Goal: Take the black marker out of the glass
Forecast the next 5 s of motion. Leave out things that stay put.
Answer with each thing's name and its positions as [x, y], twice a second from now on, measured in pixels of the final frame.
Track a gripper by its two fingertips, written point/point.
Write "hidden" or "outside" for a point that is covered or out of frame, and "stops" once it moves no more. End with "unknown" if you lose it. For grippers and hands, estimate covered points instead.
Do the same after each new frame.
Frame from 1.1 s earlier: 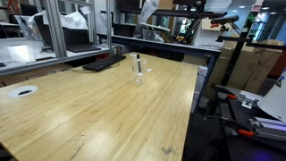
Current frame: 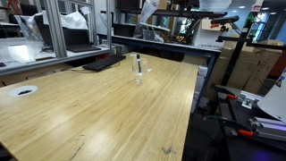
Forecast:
black marker: [139, 64] [139, 64] [139, 64] [139, 64] [139, 64] [139, 64] [139, 64] [139, 64] [139, 64] [138, 64] [140, 53]
gripper: [179, 16]/[168, 11] [164, 27]/[150, 25] [161, 36]/[147, 36] [161, 39]/[148, 40] [151, 55]/[138, 55] [148, 55]/[134, 56] [146, 56]/[136, 56] [142, 58]/[138, 58] [140, 60]/[134, 61] [138, 62]/[135, 62] [137, 50]/[134, 50]

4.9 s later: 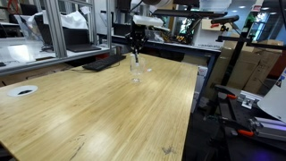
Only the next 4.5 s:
black marker: [136, 55] [160, 37] [165, 58] [159, 72] [154, 74] stops
gripper: [137, 53]/[134, 53] [159, 33]/[157, 33] [169, 54]/[168, 55] [158, 69]/[156, 71] [153, 70]/[149, 73] [150, 58]/[141, 62] [152, 48]/[140, 51] [156, 45]/[143, 46] [157, 45]/[144, 45] [160, 45]/[147, 45]

